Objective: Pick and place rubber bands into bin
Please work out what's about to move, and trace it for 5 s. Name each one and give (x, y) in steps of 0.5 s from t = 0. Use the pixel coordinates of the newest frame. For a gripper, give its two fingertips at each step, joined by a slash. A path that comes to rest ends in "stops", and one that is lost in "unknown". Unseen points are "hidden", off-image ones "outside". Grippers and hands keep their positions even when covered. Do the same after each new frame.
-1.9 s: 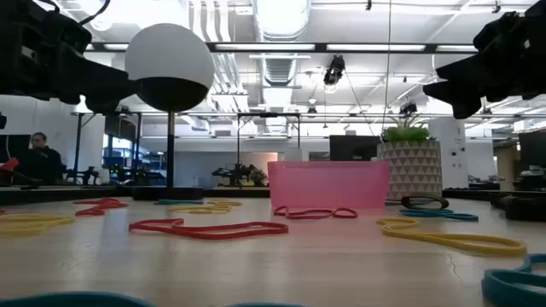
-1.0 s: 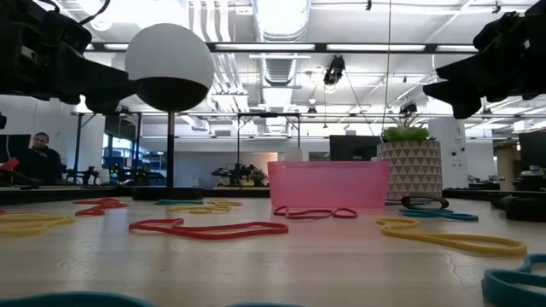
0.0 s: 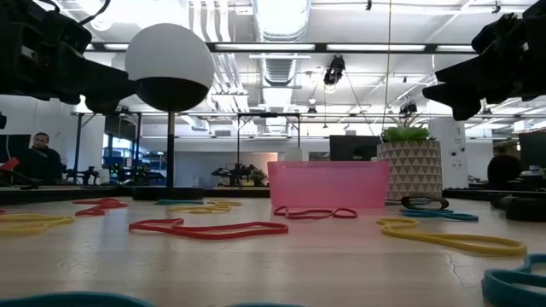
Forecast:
robot's right gripper: (433, 78)/(421, 92) (433, 78)/(421, 92) (433, 78)/(421, 92) (433, 78)/(421, 92) (427, 25)/(419, 54) (427, 23)/(419, 51) (462, 96)/(475, 113) (498, 115)/(523, 119) (480, 150)/(506, 149) (488, 195)/(525, 194) (492, 204)/(530, 206)

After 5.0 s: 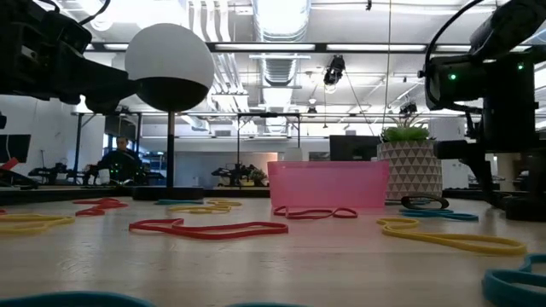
black band: (507, 201) (482, 184) (388, 115) hidden hidden hidden hidden hidden hidden hidden hidden
robot's left gripper: (140, 97)/(127, 90) (140, 97)/(127, 90) (140, 97)/(127, 90) (140, 97)/(127, 90) (143, 74)/(131, 57) (148, 37)/(141, 16) (150, 110)/(142, 102) (169, 170)/(167, 173) (171, 183)/(172, 186) (167, 203)/(167, 208) (162, 217)/(163, 218)
robot's right gripper: (492, 204)/(530, 206) (499, 209)/(501, 209) (365, 114)/(366, 114) (313, 112)/(328, 117) (305, 90)/(324, 100) (305, 89)/(324, 98) (344, 104)/(355, 109) (367, 105)/(374, 106) (395, 110)/(400, 109) (416, 112)/(427, 115) (414, 107)/(426, 112)

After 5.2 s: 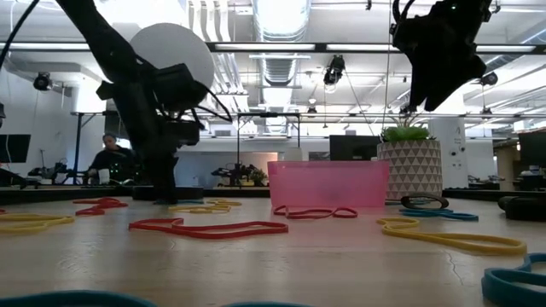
teal rubber band: (179, 202) (230, 131) (285, 106) (299, 147) hidden hidden hidden hidden hidden hidden hidden
robot's left gripper: (165, 215)/(165, 215) (254, 83)/(254, 83) (314, 88)/(314, 88) (278, 129)/(281, 126) (226, 163)/(213, 167) (232, 181)/(220, 185) (231, 201)/(218, 205) (210, 214)/(209, 214) (210, 208)/(210, 208) (210, 206)/(210, 206) (219, 195)/(214, 196)
robot's right gripper: (413, 107)/(426, 112) (412, 109)/(423, 112) (413, 110)/(424, 112) (413, 110)/(423, 112) (422, 120)/(430, 121) (423, 122)/(432, 122) stops

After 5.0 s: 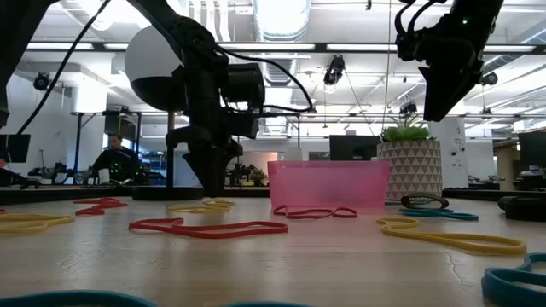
yellow rubber band: (218, 202) (218, 203) (231, 193) (247, 189) (276, 199) (293, 206) (293, 206) (293, 206) (295, 195) (299, 127) hidden
robot's left gripper: (219, 195)/(214, 196) (215, 207)/(207, 208) (198, 229)/(198, 229) (285, 107)/(285, 107) (310, 59)/(310, 59) (263, 128)/(262, 126) (270, 185)/(283, 178) (269, 196)/(287, 189) (298, 200)/(300, 199) (310, 49)/(310, 49) (320, 110)/(329, 102)

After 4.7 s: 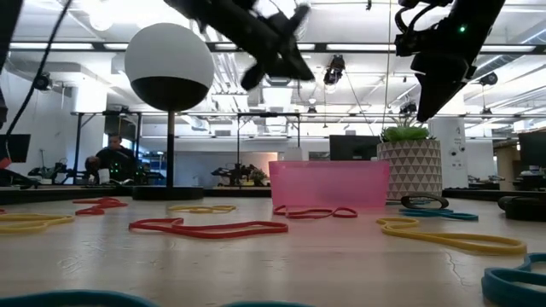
yellow rubber band: (201, 209) (201, 209) (201, 209) (201, 209) (205, 208) (226, 209) (230, 210) (230, 210) (240, 196) (290, 125) hidden
robot's left gripper: (313, 79)/(313, 79) (307, 99)/(318, 86) (220, 157)/(213, 157) (203, 204)/(195, 205) (203, 218)/(201, 219) (309, 75)/(309, 75) (260, 123)/(260, 123) (236, 185)/(240, 180) (243, 220)/(247, 222) (281, 190)/(281, 190) (313, 45)/(313, 45)
robot's right gripper: (419, 122)/(426, 119) (420, 122)/(426, 119) (418, 122)/(424, 119) (419, 123)/(425, 120) (420, 123)/(427, 122) (419, 123)/(426, 122) (421, 123)/(428, 122) (430, 136)/(436, 133) (435, 142)/(441, 138) stops

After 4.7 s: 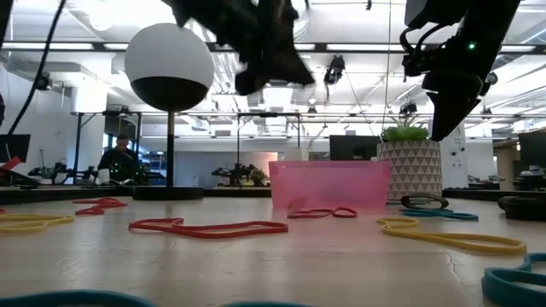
black band: (425, 202) (425, 202) (425, 202) (425, 202) (425, 202) (425, 202) (422, 184) hidden hidden hidden hidden
robot's left gripper: (314, 79)/(314, 79) (328, 94)/(328, 94) (321, 121)/(332, 113) (261, 69)/(270, 61) (193, 86)/(200, 73) (171, 80)/(178, 64) (192, 76)/(201, 59) (214, 77)/(224, 58) (215, 74)/(225, 56) (201, 97)/(203, 81) (71, 145)/(52, 139)
robot's right gripper: (434, 141)/(440, 138) (431, 141)/(437, 137) (465, 139)/(458, 138) (427, 160)/(432, 157) (427, 164)/(448, 171) (420, 209)/(437, 206) (425, 199)/(426, 199) (350, 87)/(353, 89) (335, 86)/(351, 94) (452, 97)/(461, 107) (452, 126)/(455, 131)

